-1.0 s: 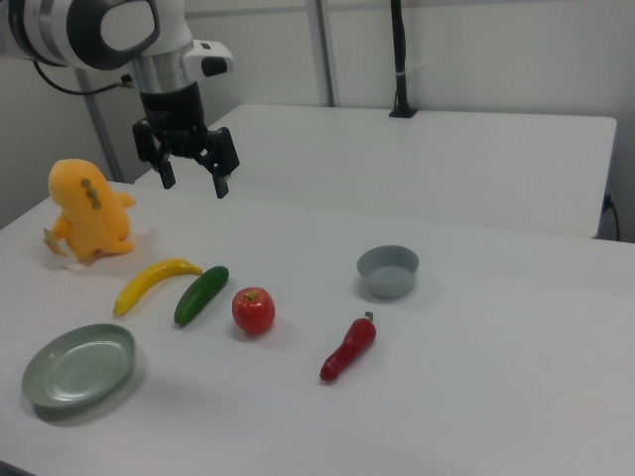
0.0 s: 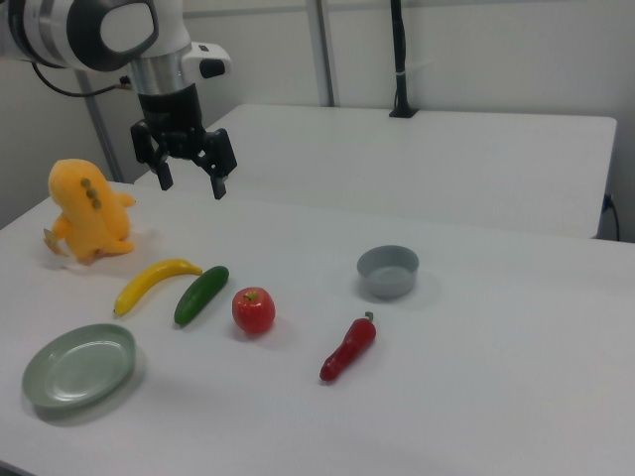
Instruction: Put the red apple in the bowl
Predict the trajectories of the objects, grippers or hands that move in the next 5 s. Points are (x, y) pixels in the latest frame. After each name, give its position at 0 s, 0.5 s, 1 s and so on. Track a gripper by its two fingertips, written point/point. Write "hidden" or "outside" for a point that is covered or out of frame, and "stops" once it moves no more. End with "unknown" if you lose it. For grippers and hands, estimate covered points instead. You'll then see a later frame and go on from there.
red apple: (254, 310) (254, 310) (254, 310) (254, 310) (254, 310) (254, 310) (254, 310) (254, 310) (259, 305) (273, 285) (287, 264)
gripper: (219, 196)/(170, 188) (219, 199)/(171, 192) (225, 213)/(177, 205) (236, 245)/(191, 238) (249, 272)/(205, 265) (264, 288)/(222, 281) (272, 305)/(231, 299) (276, 314)/(235, 309) (274, 315)/(239, 311) (277, 313)/(242, 309) (296, 276)/(261, 271)

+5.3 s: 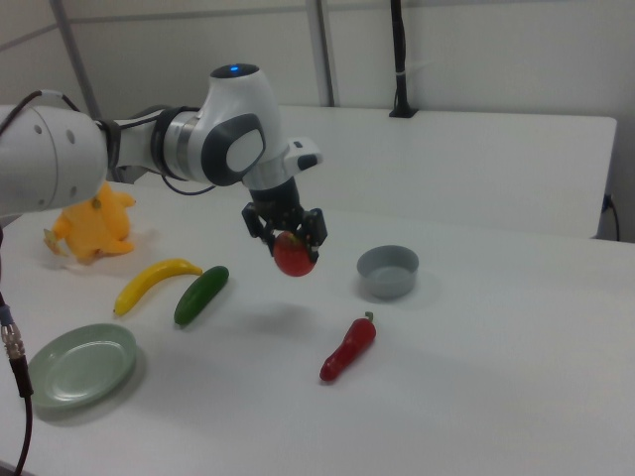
red apple: (295, 253) (332, 248) (370, 243) (376, 248) (377, 256) (379, 261) (383, 263) stops
gripper: (314, 259)/(279, 255) (357, 240)/(320, 237) (393, 246)/(358, 243) (397, 248)/(363, 244) (397, 257)/(363, 253) (398, 264)/(364, 259) (400, 263)/(360, 257) (404, 245)/(362, 240) (372, 197)/(326, 193) (271, 180)/(221, 169) (197, 191)/(148, 177)

